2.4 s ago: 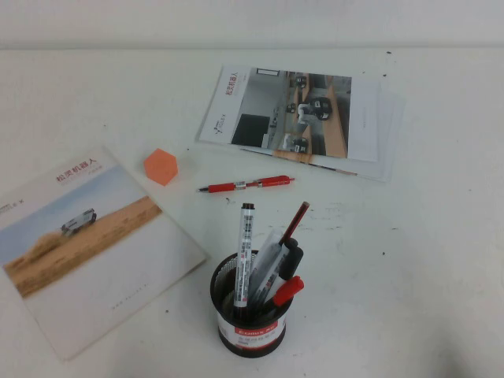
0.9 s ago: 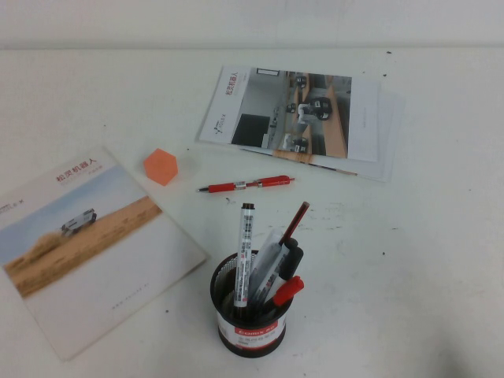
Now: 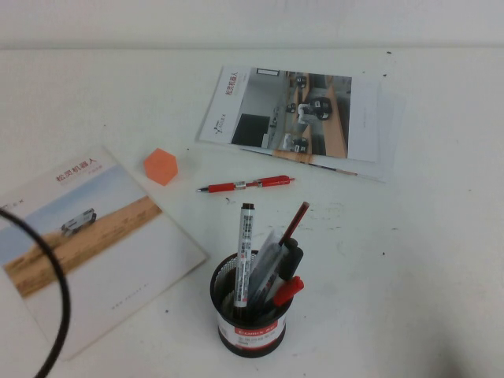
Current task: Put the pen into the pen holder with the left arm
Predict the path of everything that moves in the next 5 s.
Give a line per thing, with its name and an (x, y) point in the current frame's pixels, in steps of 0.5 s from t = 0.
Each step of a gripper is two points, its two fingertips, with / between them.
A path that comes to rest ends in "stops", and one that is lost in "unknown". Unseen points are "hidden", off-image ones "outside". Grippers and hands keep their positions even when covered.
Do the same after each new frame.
red retractable pen: (247, 184) (247, 184) (247, 184) (247, 184) (247, 184) (247, 184) (247, 184) (246, 181) (235, 109) (206, 50) (160, 47)
robot's left gripper: outside (63, 151)/(63, 151) (167, 109)/(167, 109) (220, 144)/(220, 144) (248, 179)/(249, 180) (234, 172)/(241, 186) (235, 178)/(241, 191) (239, 183)/(240, 186) (228, 131)/(230, 135) outside/(216, 2) (145, 27)/(151, 32)

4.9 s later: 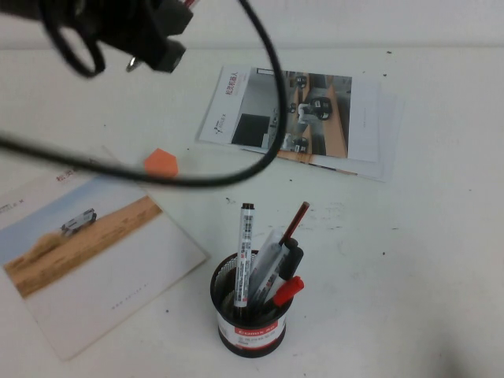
red retractable pen: (175, 18) (102, 162) (189, 215) (247, 248) (258, 256) (249, 248) (241, 234) (250, 247) (261, 256) (263, 262) (264, 269)
black mesh pen holder: (251, 305) (251, 305) (251, 305) (251, 305) (251, 305) (251, 305) (251, 305) (259, 305) (266, 307) stops
robot's left gripper: (169, 0)/(175, 5) (93, 170)/(100, 173) (180, 235)/(186, 240) (249, 251)/(254, 255) (256, 274)/(261, 278) (242, 266)/(247, 269) (241, 248)/(246, 251) (246, 263)/(252, 266) (256, 269)/(261, 273) (249, 259)/(271, 274) (168, 246)/(170, 247)

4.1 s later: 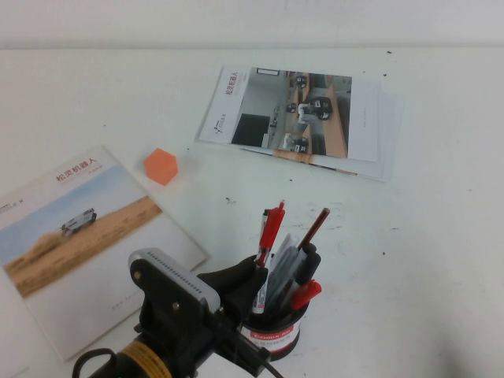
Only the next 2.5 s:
red retractable pen: (263, 257) (264, 263) (264, 270) (265, 276) stops
robot's left gripper: (258, 271)/(263, 274) (238, 255)/(261, 271) (161, 252)/(162, 253) (134, 279)/(134, 279) (95, 257)/(95, 257) outside

